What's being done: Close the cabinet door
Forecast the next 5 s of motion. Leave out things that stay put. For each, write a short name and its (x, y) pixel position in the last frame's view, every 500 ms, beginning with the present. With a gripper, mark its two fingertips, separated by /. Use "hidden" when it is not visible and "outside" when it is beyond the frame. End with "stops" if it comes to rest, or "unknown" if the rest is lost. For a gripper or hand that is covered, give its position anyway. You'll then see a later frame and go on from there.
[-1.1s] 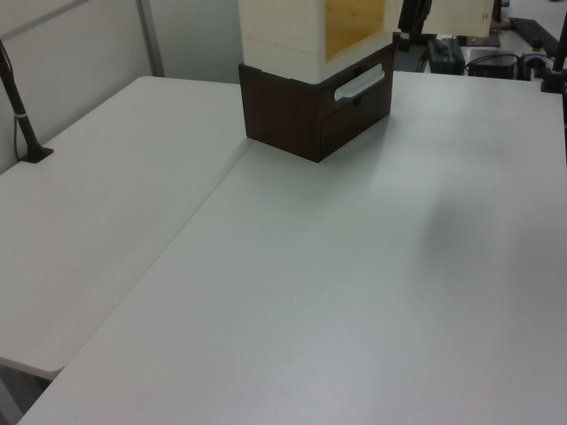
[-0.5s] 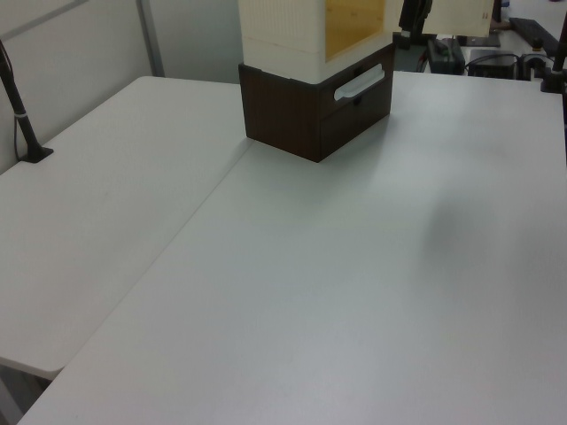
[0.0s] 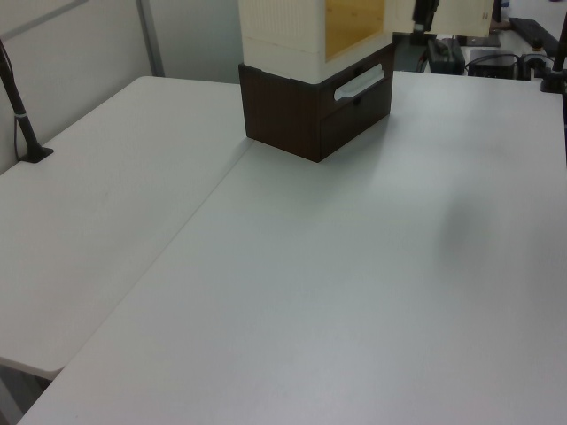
cream cabinet door: (441, 11) (441, 11) (441, 11) (441, 11) (441, 11) (441, 12) (423, 18) (392, 25) (366, 27) (359, 27) (359, 27)
gripper: (424, 31)/(416, 43) outside/(482, 8) outside outside outside outside (445, 4)/(445, 4) (401, 17)/(401, 17) (365, 13)/(365, 13) (358, 17)/(358, 17) (400, 40)/(400, 40)

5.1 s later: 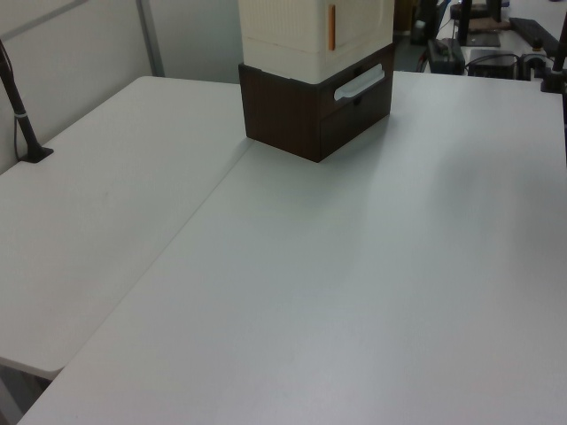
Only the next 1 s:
gripper: (413, 40)/(414, 40) (439, 37)/(439, 43) (428, 37)/(417, 49)

